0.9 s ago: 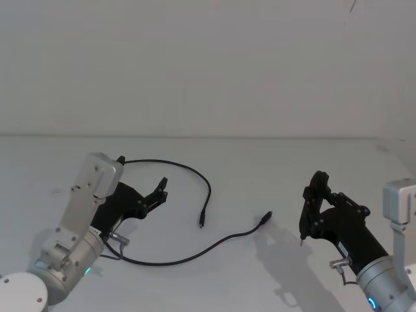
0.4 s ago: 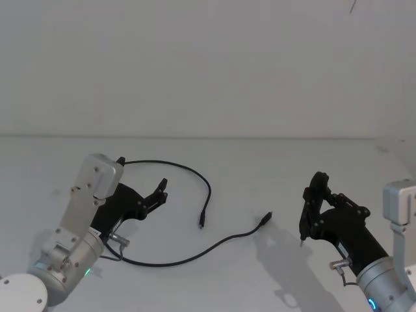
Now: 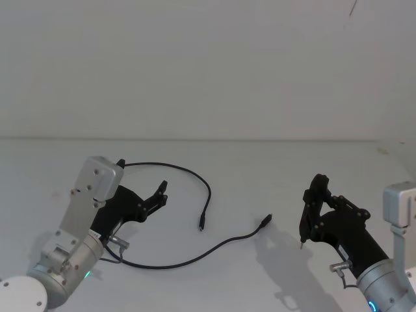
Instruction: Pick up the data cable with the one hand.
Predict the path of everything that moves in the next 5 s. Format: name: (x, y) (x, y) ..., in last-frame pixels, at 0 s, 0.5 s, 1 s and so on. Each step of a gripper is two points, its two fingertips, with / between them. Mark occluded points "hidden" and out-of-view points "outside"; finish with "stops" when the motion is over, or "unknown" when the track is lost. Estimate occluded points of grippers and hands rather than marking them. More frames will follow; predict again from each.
robot's left gripper: (123, 158)/(164, 180) (127, 158)/(167, 181) (144, 163)/(180, 192) (167, 182)/(197, 214) (189, 203)/(217, 235) (204, 217)/(232, 246) (213, 225)/(242, 252) (224, 225)/(252, 252) (225, 227)/(254, 253) (231, 232)/(249, 249) (237, 238)/(242, 243)

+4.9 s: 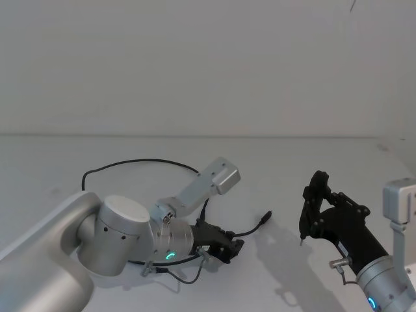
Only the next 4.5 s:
black data cable: (162, 214) (163, 215) (157, 217) (151, 218) (148, 217) stops
black electric screwdriver: (312, 203) (312, 203) (317, 187) (320, 173) (311, 168) (299, 165) (294, 164) (291, 166) (287, 168) (285, 170)
robot's left gripper: (236, 237)/(243, 244) (237, 240)/(239, 241) (235, 239)/(237, 241) (208, 242)/(209, 244) (201, 240)/(203, 243) stops
robot's right gripper: (308, 194)/(321, 191) (308, 194)/(321, 190) (314, 170)/(327, 168) (321, 157)/(334, 156) (310, 150)/(322, 151) (298, 147)/(309, 148) (295, 147)/(306, 147) (291, 149)/(302, 150) (287, 151)/(298, 152) (285, 153)/(296, 154)

